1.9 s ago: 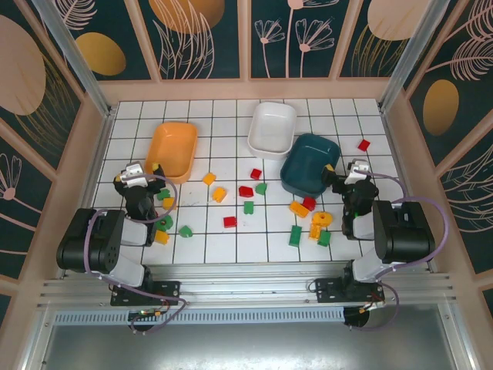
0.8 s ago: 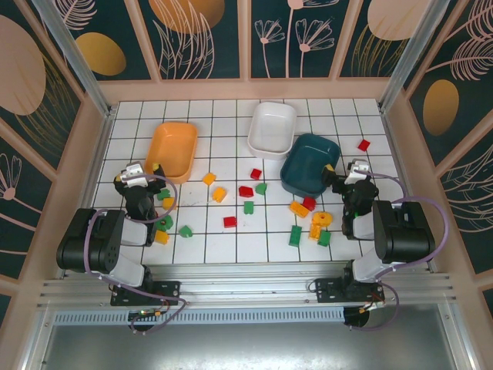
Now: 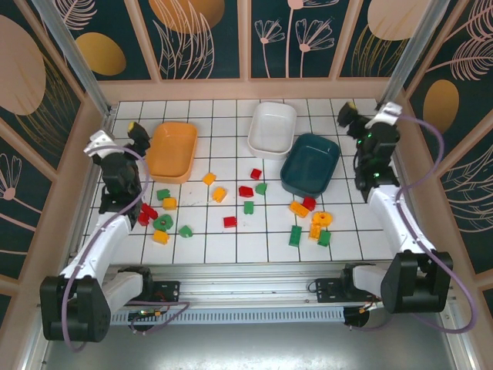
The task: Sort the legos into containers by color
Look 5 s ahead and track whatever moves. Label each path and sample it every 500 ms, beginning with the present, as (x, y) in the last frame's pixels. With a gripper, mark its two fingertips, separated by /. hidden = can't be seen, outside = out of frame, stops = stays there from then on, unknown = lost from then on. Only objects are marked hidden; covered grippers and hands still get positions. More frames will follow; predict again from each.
orange bin: (172, 152) (172, 152) (172, 152) (180, 146) (203, 150) (205, 142) stops
white bin: (272, 130) (272, 130) (272, 130) (272, 130) (270, 130) (258, 132) (250, 136) stops
dark teal bin: (310, 165) (310, 165) (310, 165) (310, 165) (310, 165) (310, 165) (310, 165) (308, 163) (302, 154) (299, 145) (298, 136)
robot's left gripper: (106, 141)/(131, 125) (135, 139)/(148, 131) (142, 158)/(157, 153) (159, 158)/(161, 158) (181, 158)/(183, 157) (185, 148)/(187, 148) (183, 143)/(190, 143) (168, 140)/(192, 135) (164, 172)/(186, 163) (164, 166)/(186, 156) (165, 165)/(187, 156)
robot's right gripper: (352, 106)/(379, 117) (329, 131)/(347, 140) (320, 135)/(339, 142) (302, 117)/(319, 122) (283, 125)/(294, 126) (275, 126)/(277, 126) (268, 136)/(284, 136) (322, 155)/(341, 162) (324, 161)/(326, 162) (321, 137)/(323, 137) (311, 130)/(323, 130)

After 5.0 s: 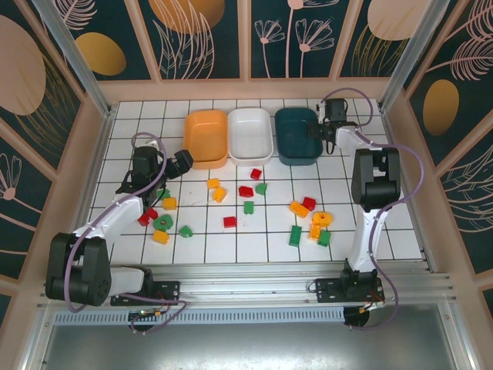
small red brick: hidden (364, 145) (364, 145) (362, 144) (352, 140) hidden (297, 151) stops
robot's left gripper: (165, 165)/(187, 156) (174, 164)/(194, 155) (184, 165)/(203, 157) (184, 165)/(203, 157) (182, 165)/(201, 157) (175, 175)/(194, 165) (169, 176)/(189, 165) (169, 186)/(188, 174) (177, 186)/(193, 176) stops
robot's right gripper: (311, 130)/(323, 130) (364, 118)/(382, 127) (359, 139)/(374, 147) (361, 142)/(370, 147) (352, 136)/(358, 139) (293, 125)/(300, 125) (290, 129)/(304, 130) (280, 171)/(294, 170) (257, 190)/(274, 186) (259, 191)/(274, 187) (263, 183)/(270, 181)

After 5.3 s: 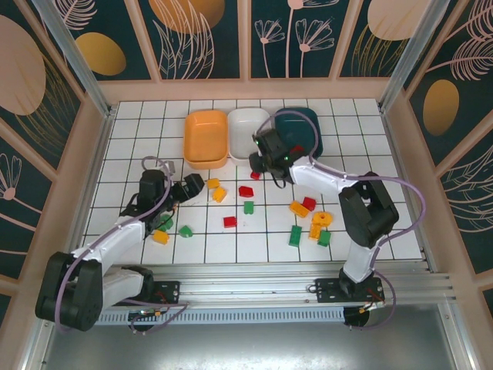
small yellow brick: (220, 194) hidden hidden hidden hidden hidden hidden (212, 146) stops
robot's left gripper: (184, 188)/(201, 179) (204, 199)/(223, 196) (211, 191)/(232, 192) (213, 191)/(231, 193) (221, 192)/(227, 193) (209, 135)/(216, 135) (203, 134)/(209, 133) (192, 126)/(213, 122) (168, 180)/(191, 169) (167, 181)/(189, 169) (170, 175)/(191, 164)
robot's right gripper: (256, 160)/(263, 159) (247, 132)/(256, 131) (254, 138)/(269, 136) (278, 167)/(293, 167) (293, 160)/(308, 161) (296, 164)/(310, 166) (293, 167)/(308, 169) (271, 169)/(290, 170) (248, 167)/(268, 169) (254, 170)/(263, 171) (265, 175)/(273, 176)

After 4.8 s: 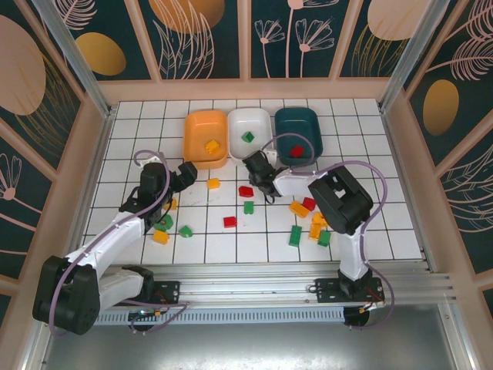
small green brick: (249, 207) (249, 207) (249, 207) (249, 207) (249, 207) hidden hidden hidden (257, 144) hidden (257, 144)
robot's left gripper: (168, 178)/(190, 167) (176, 175)/(197, 165) (194, 182)/(211, 171) (189, 180)/(207, 169) (171, 187)/(190, 173) (170, 190)/(188, 175) (168, 191)/(187, 177) (172, 195)/(191, 181) (198, 185)/(219, 177) (205, 183)/(224, 179) (208, 181)/(218, 179)
robot's right gripper: (259, 173)/(266, 174) (283, 148)/(291, 150) (297, 135)/(306, 138) (283, 136)/(299, 138) (249, 195)/(266, 192) (245, 206)/(255, 205) (248, 188)/(255, 187) (255, 137)/(261, 137) (252, 137)/(268, 136) (265, 155)/(282, 154) (282, 163)/(298, 164)

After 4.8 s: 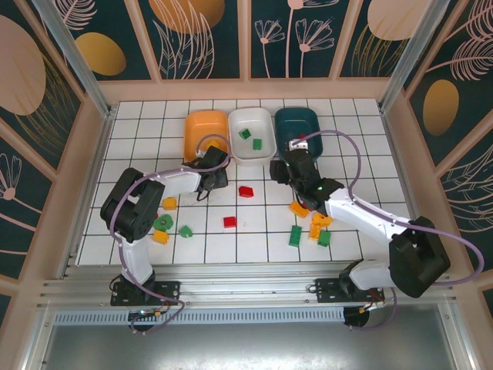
small red brick: (246, 191) (246, 191) (246, 191) (246, 191) (246, 191) (246, 191) hidden hidden hidden hidden (308, 143)
robot's left gripper: (207, 181)/(221, 179) (207, 183)/(216, 182) (211, 175)/(220, 174) (211, 130)/(220, 129) (200, 134)/(223, 131) (176, 157)/(200, 148) (173, 182)/(196, 172) (176, 181)/(198, 171) (180, 181)/(202, 170) (178, 185)/(199, 173) (166, 200)/(186, 185)
robot's right gripper: (276, 163)/(293, 163) (285, 164)/(302, 165) (286, 163)/(303, 164) (285, 163)/(302, 164) (267, 173)/(285, 172) (242, 185)/(262, 182) (240, 189)/(256, 187) (244, 187)/(255, 185) (288, 137)/(299, 139) (298, 129)/(313, 132) (278, 154)/(296, 155)

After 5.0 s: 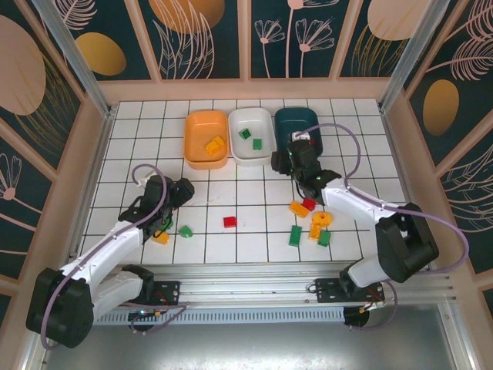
small green brick: (186, 231) (186, 231) (186, 231) (186, 231) (186, 231) (186, 231) (186, 231) (186, 231) (186, 231) (182, 231) (200, 193)
robot's left gripper: (165, 200)/(186, 185) (162, 203)/(183, 193) (162, 202)/(182, 196) (169, 200)/(181, 197) (178, 194)/(189, 192) (198, 139)/(209, 136) (195, 129)/(216, 125) (158, 169)/(183, 157) (138, 185)/(159, 167) (141, 184)/(161, 167) (145, 186)/(165, 170)
robot's right gripper: (278, 155)/(296, 156) (283, 170)/(300, 170) (283, 168)/(300, 169) (284, 168)/(300, 169) (285, 168)/(300, 169) (285, 169)/(300, 170) (284, 170)/(301, 170) (224, 200)/(240, 190) (183, 239)/(193, 224) (182, 237)/(186, 231) (190, 222)/(194, 217)

